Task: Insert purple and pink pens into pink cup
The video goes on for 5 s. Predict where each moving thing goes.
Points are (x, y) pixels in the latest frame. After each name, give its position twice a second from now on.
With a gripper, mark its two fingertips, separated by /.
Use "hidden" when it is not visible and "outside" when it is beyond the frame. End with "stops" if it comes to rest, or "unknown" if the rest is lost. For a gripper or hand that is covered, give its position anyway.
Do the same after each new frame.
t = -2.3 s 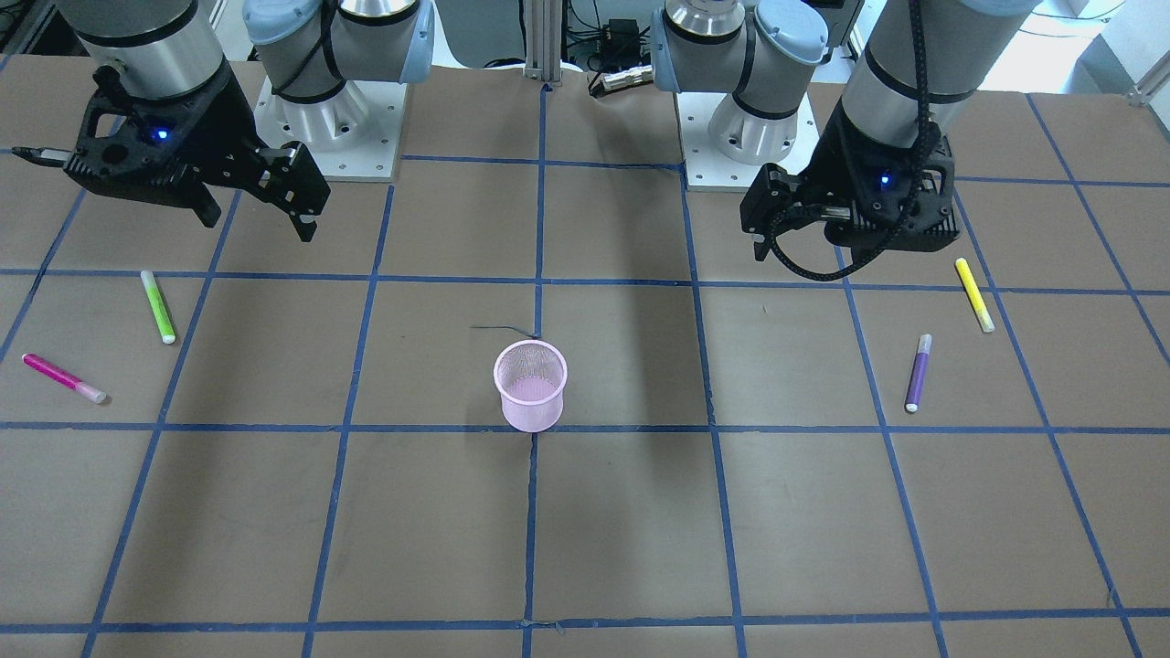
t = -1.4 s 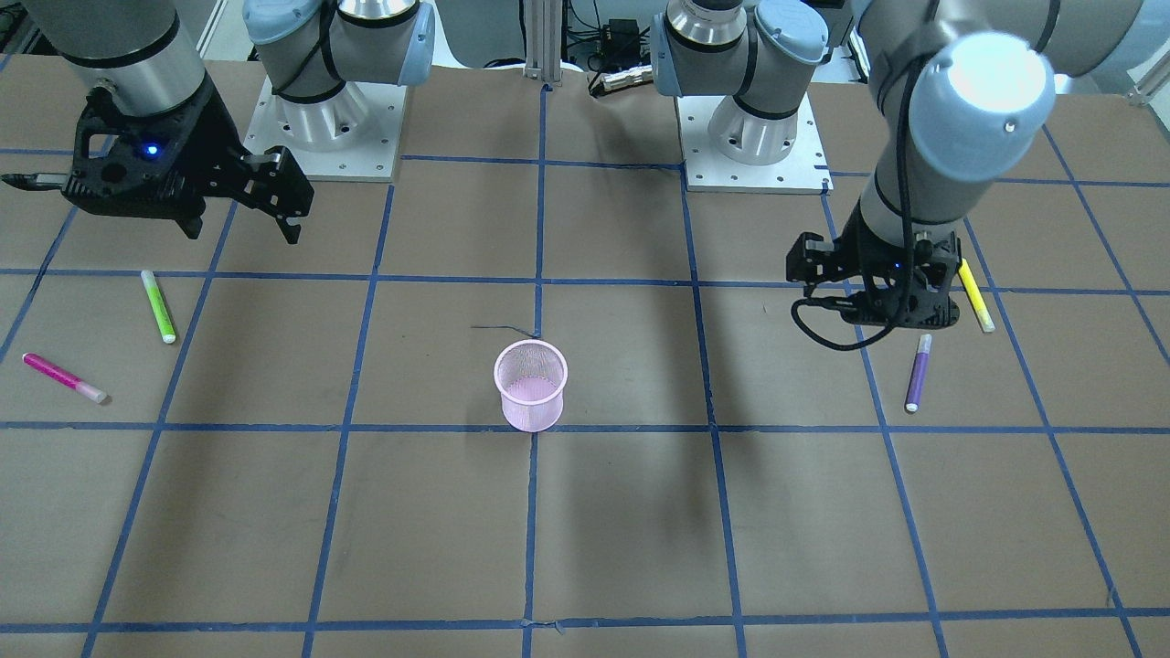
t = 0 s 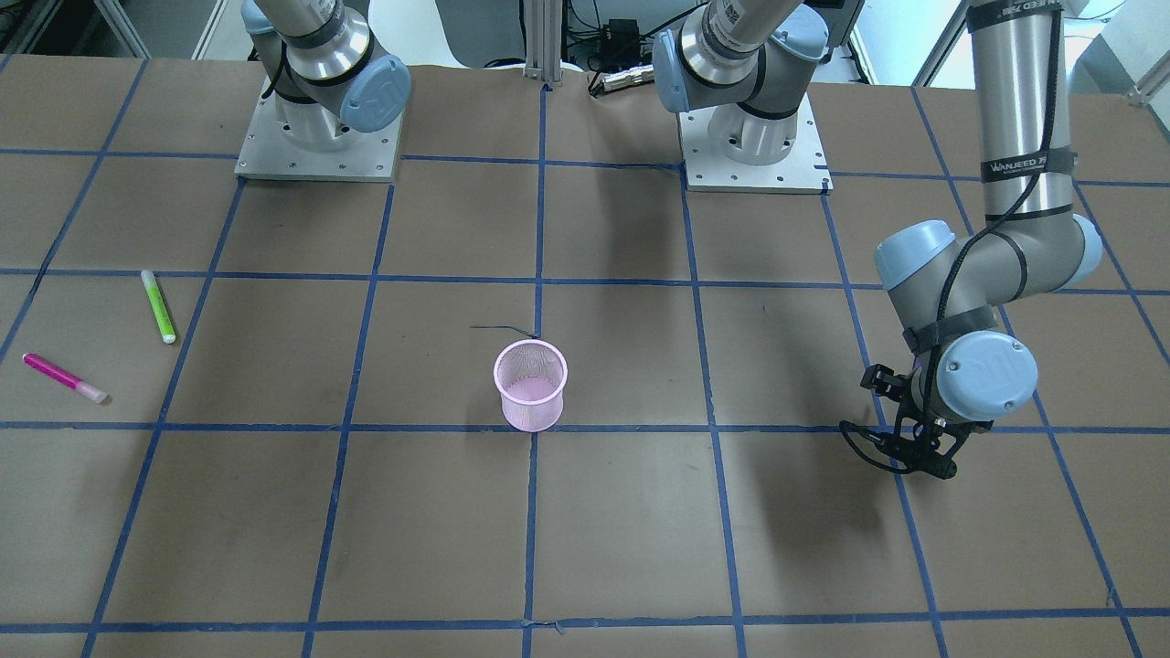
pink pen: (64, 378) (64, 378) (64, 378) (64, 378) (64, 378) (66, 378) (82, 378) (98, 378) (130, 378) (262, 371) (395, 365)
robot's left gripper: (945, 415)/(881, 389) (950, 408)/(888, 384) (944, 403)/(887, 382) (926, 400)/(890, 387) (917, 398)/(891, 389) (915, 399)/(893, 391) (914, 400)/(893, 392) (913, 401)/(893, 393) (912, 396)/(901, 392) (919, 389)/(907, 384) (916, 384)/(903, 379)
robot's right gripper: outside (15, 348)/outside (48, 336)/(11, 396) (57, 331)/(21, 389) (46, 336)/(12, 387) (54, 342)/(32, 377) (18, 350)/(11, 361) (9, 356)/(0, 368) (108, 350)/(99, 363) (244, 334)/(235, 347) (349, 326)/(342, 338)

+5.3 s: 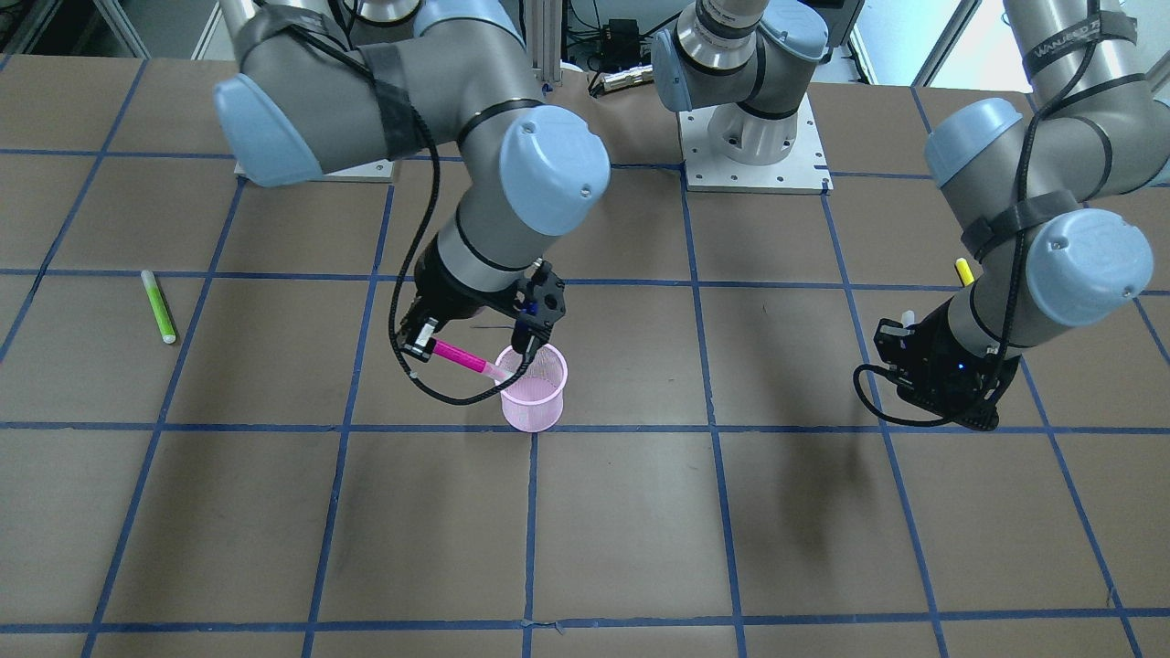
pink pen: (472, 362) (488, 363) (503, 364) (510, 370) (517, 376) stops
purple pen: hidden hidden hidden hidden hidden hidden (753, 311) (656, 319) (574, 331) (559, 345) (545, 360)
robot's left gripper: (905, 378)/(892, 372) (895, 367)/(882, 361) (883, 360)/(870, 354) (875, 352)/(863, 346) (878, 349)/(865, 343) (873, 345)/(860, 339) (778, 331)/(763, 325) (634, 340)/(620, 335) (547, 364)/(532, 360) (529, 386)/(515, 382) (536, 383)/(522, 380)
robot's right gripper: (404, 328)/(399, 340) (439, 325)/(434, 336) (451, 320)/(445, 331) (461, 323)/(455, 334) (467, 325)/(460, 340) (470, 308)/(436, 362) (361, 265)/(284, 315) (274, 236)/(180, 264) (288, 232)/(198, 245) (281, 213)/(191, 209) (308, 210)/(219, 202)

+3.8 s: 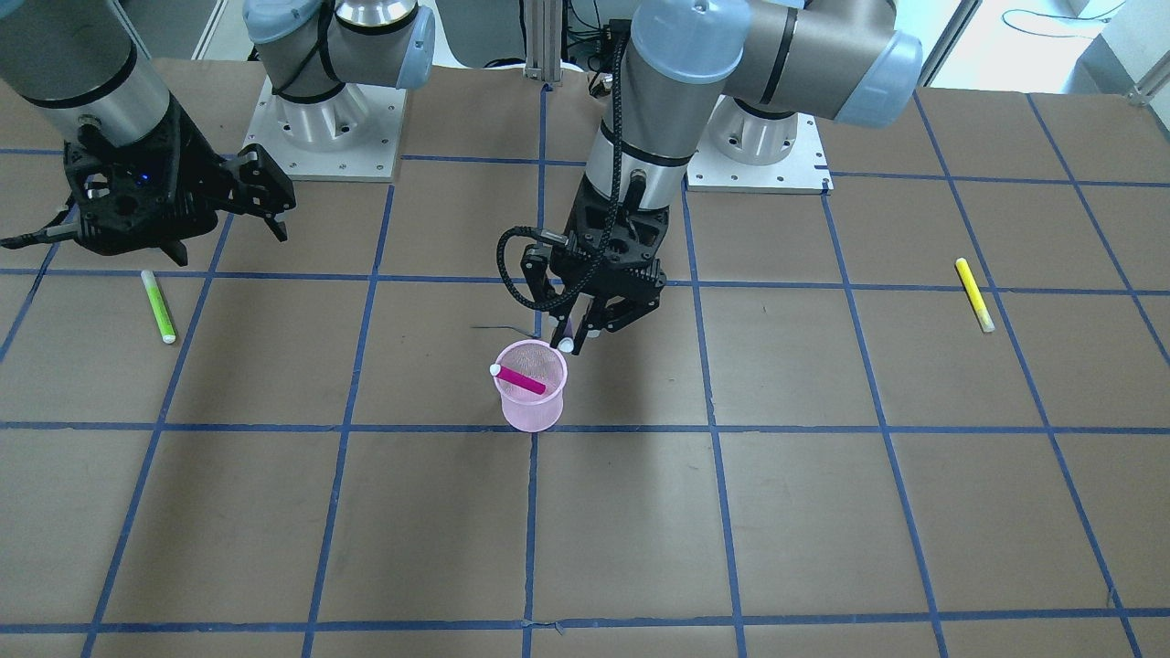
purple pen: (580, 325) (565, 340) (551, 354) (544, 363) (542, 368) (540, 374) (537, 383) (534, 392) stops
robot's left gripper: (573, 350)/(558, 345) (531, 384)/(516, 380) (532, 385)/(518, 381) (540, 384)/(526, 380) (538, 392)/(524, 388) (538, 396)/(525, 392) (544, 399)/(521, 393) (564, 401)/(504, 384) (660, 373)/(579, 355) (837, 297)/(745, 287) (848, 261)/(753, 248)
robot's right gripper: (281, 235)/(189, 257) (285, 221)/(196, 225) (290, 211)/(202, 202) (319, 209)/(230, 203) (317, 212)/(228, 206) (316, 211)/(227, 204) stops

